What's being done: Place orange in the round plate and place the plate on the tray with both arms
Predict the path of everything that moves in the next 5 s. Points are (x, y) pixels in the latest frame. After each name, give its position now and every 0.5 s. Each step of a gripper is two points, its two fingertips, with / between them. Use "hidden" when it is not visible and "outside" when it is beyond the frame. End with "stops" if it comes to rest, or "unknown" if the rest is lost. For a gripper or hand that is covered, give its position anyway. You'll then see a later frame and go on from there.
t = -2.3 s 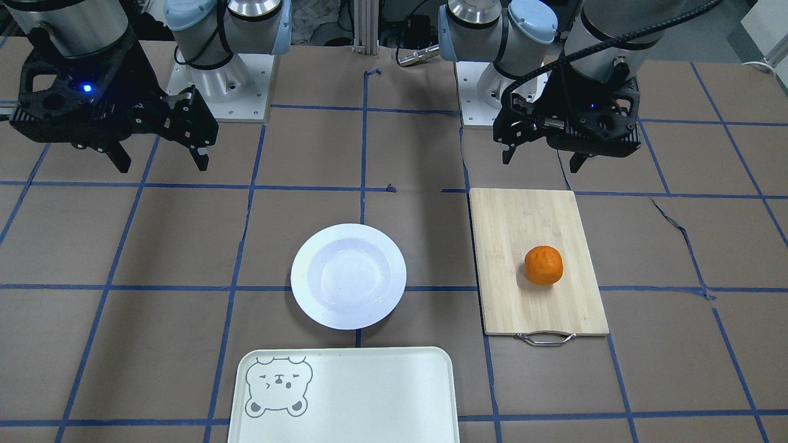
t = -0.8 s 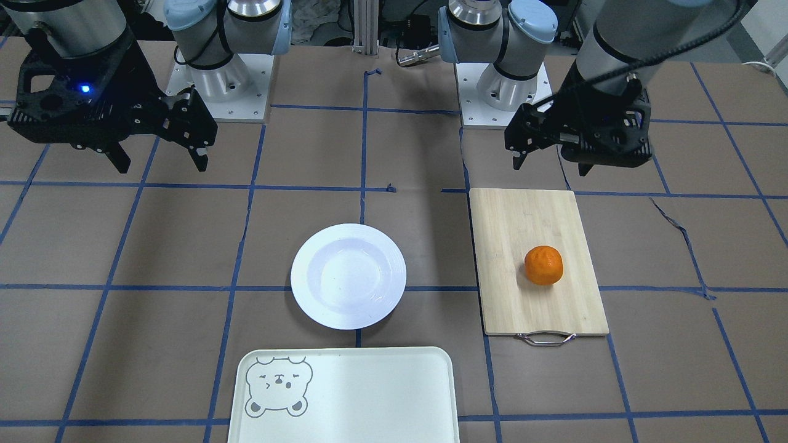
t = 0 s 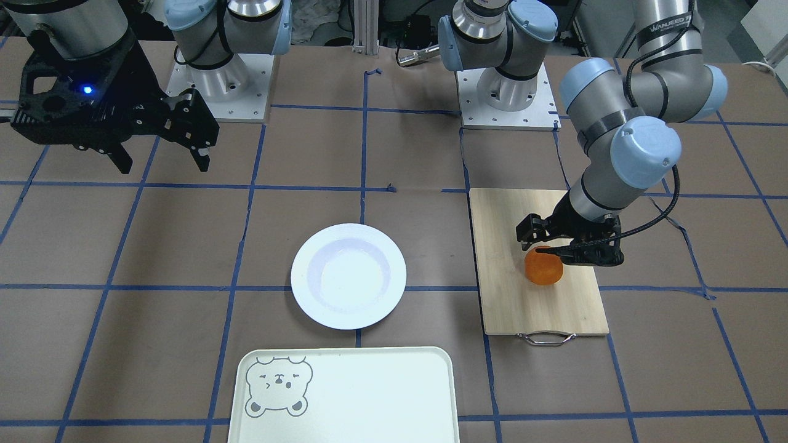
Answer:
orange: (543, 266) (532, 270) (520, 275) (497, 276) (438, 269) (380, 262) (352, 258) stops
robot's left gripper: (569, 246)/(525, 244) (560, 267)/(519, 263) (559, 274)/(525, 269) (509, 277)/(473, 275) (403, 265)/(368, 266) (372, 258)/(338, 259) (381, 263)/(339, 264) (441, 245)/(390, 245) (515, 191)/(458, 191) (533, 168)/(475, 170) (535, 157)/(475, 159)
robot's right gripper: (203, 167)/(132, 169) (204, 167)/(133, 169) (204, 167)/(133, 170) (204, 168)/(133, 170) (203, 168)/(132, 170) (203, 168)/(132, 170) (202, 169)/(131, 172) (210, 181)/(146, 187) (261, 231)/(212, 240) (293, 258)/(256, 267) (311, 271)/(280, 277)

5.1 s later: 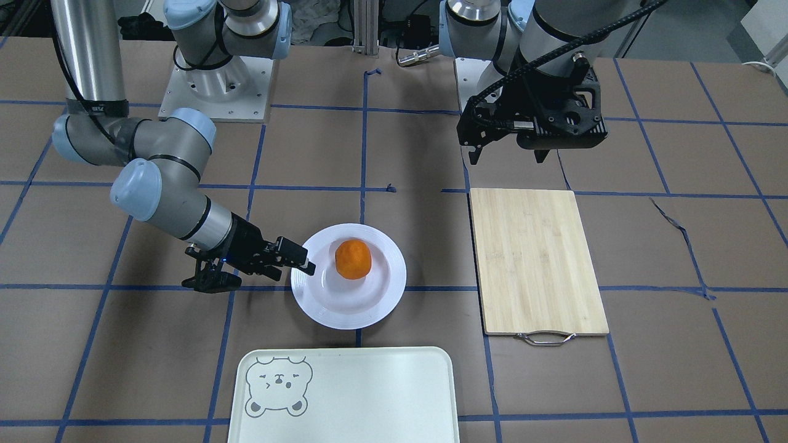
orange: (352, 258) (352, 258) (352, 258) (353, 259) (356, 259) (358, 259) (360, 267) (362, 280) (364, 293) (363, 322) (361, 366)
white round plate: (348, 276) (348, 276) (348, 276) (349, 276) (351, 276) (353, 277) (352, 279) (351, 284) (349, 289) (345, 316) (339, 363)
robot's right gripper: (313, 271)/(282, 277) (325, 270)/(295, 274) (331, 268)/(301, 274) (333, 271)/(304, 276) (331, 274)/(309, 277) (326, 276)/(312, 278) (323, 276)/(316, 277) (321, 277)/(318, 277) (317, 284)/(315, 284) (304, 323)/(301, 323) (298, 385)/(295, 385)

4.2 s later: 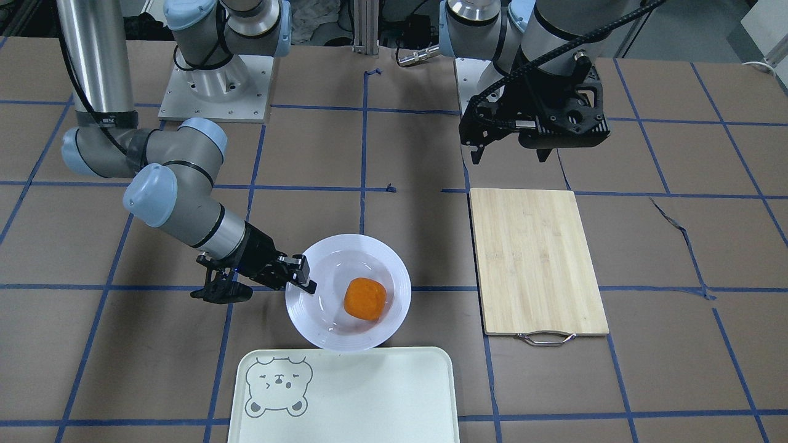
orange: (364, 299) (362, 343) (359, 384) (357, 402) (354, 418) (353, 420) (352, 422) (351, 424) stops
white round plate: (348, 292) (342, 339) (336, 383) (337, 396) (337, 407) stops
robot's right gripper: (312, 296)/(309, 296) (299, 358)/(296, 359) (300, 392)/(297, 392) (299, 405)/(297, 405) (301, 407)/(291, 407) (284, 414)/(256, 413) (246, 401)/(194, 399) (178, 251)/(105, 252) (204, 144)/(134, 148) (209, 147)/(138, 147) (224, 152)/(154, 155)

